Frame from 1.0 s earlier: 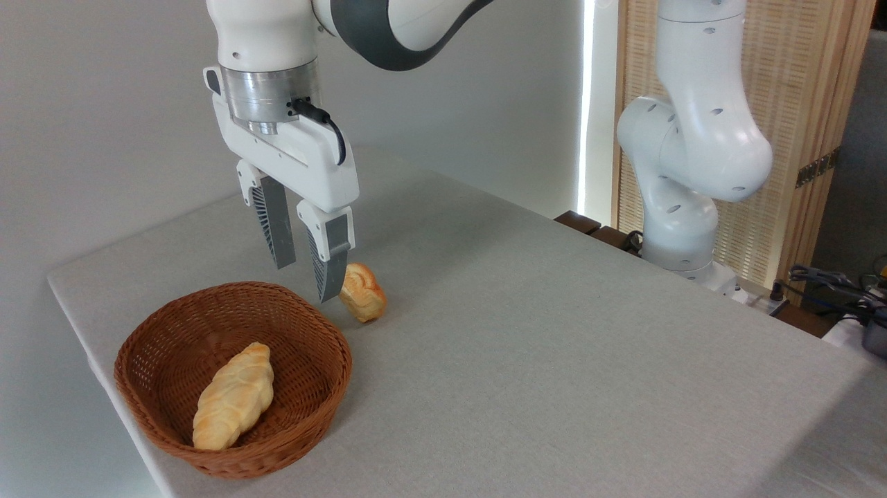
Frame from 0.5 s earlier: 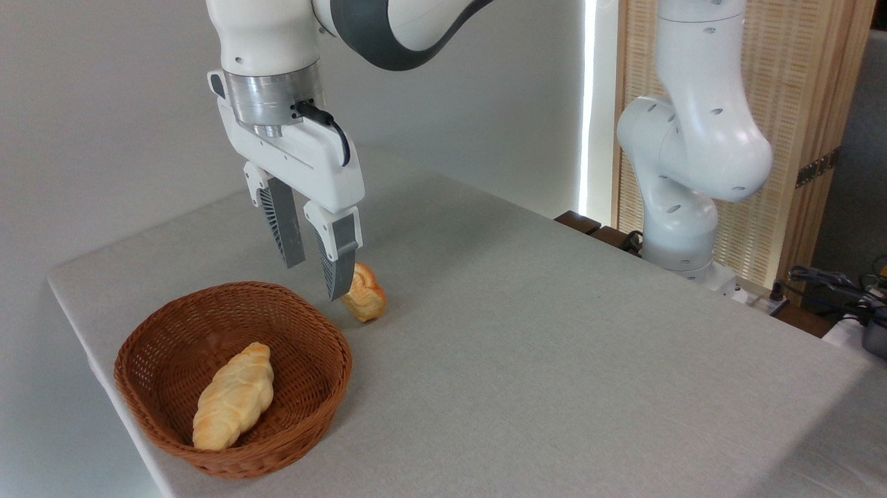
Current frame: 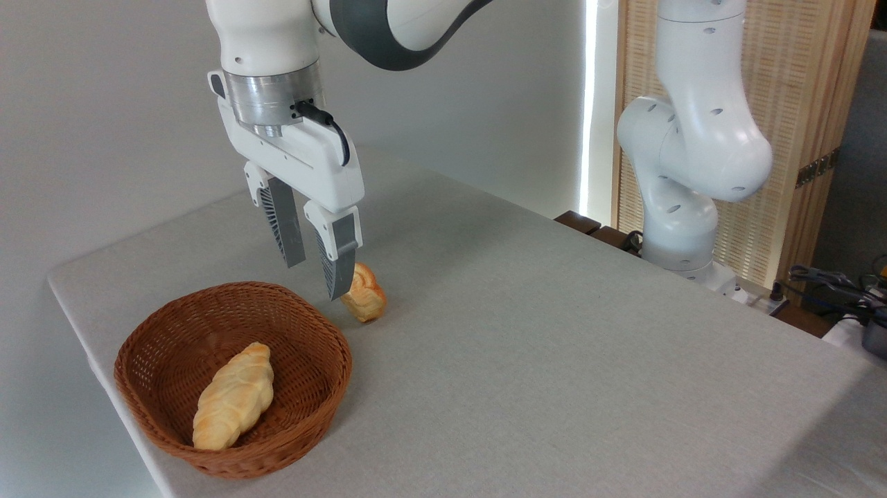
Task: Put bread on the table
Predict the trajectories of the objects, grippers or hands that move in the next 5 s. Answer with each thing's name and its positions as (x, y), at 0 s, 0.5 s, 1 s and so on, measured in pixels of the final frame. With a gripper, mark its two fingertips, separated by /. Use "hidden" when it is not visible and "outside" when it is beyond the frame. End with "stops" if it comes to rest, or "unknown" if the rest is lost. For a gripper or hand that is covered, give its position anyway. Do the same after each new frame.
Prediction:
long braided bread loaf: (233, 397) (233, 397) (233, 397) (233, 397) (229, 387) (222, 370) (216, 353) (288, 305) (397, 281) (413, 291) (424, 306)
small round bread roll: (360, 292) (360, 292) (360, 292) (360, 292) (361, 291) (362, 289) (363, 287) (382, 279) (401, 275) stops
robot gripper: (294, 264)/(338, 297) (295, 267)/(338, 299) (261, 309)/(310, 340) (226, 351)/(282, 381) (210, 360)/(266, 388) (207, 346)/(258, 372) (204, 332)/(251, 356) (276, 288)/(310, 312) (387, 276)/(413, 296) (398, 283)/(427, 305) (387, 271)/(421, 303)

